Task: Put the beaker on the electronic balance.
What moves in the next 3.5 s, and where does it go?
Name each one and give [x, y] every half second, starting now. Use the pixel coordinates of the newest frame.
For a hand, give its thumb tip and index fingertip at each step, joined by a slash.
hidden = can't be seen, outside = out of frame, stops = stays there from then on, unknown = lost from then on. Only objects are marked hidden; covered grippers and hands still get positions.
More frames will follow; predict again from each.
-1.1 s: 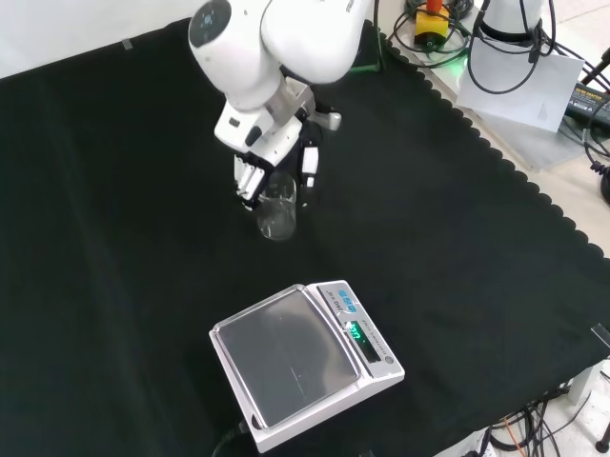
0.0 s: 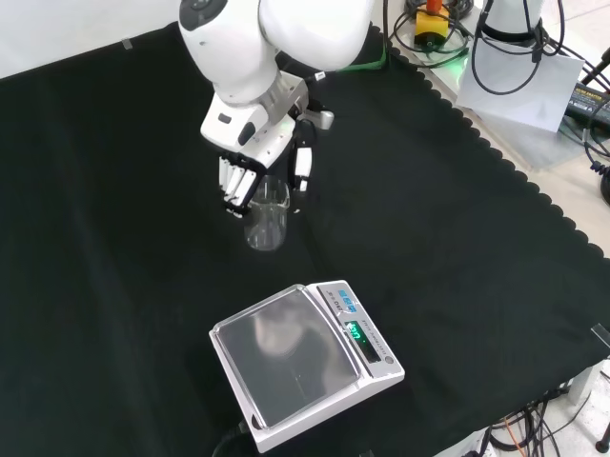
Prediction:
clear glass beaker: [266, 214] [259, 249] [297, 304] [302, 312] [300, 319] [299, 322] stops
white five-fingered robot hand: [295, 209]/[242, 214] [290, 245]/[234, 255] [326, 290]/[275, 321] [331, 298]/[282, 330] [330, 304]/[281, 336] [332, 307]/[275, 345] [334, 305]/[263, 351] [331, 302]/[254, 348]

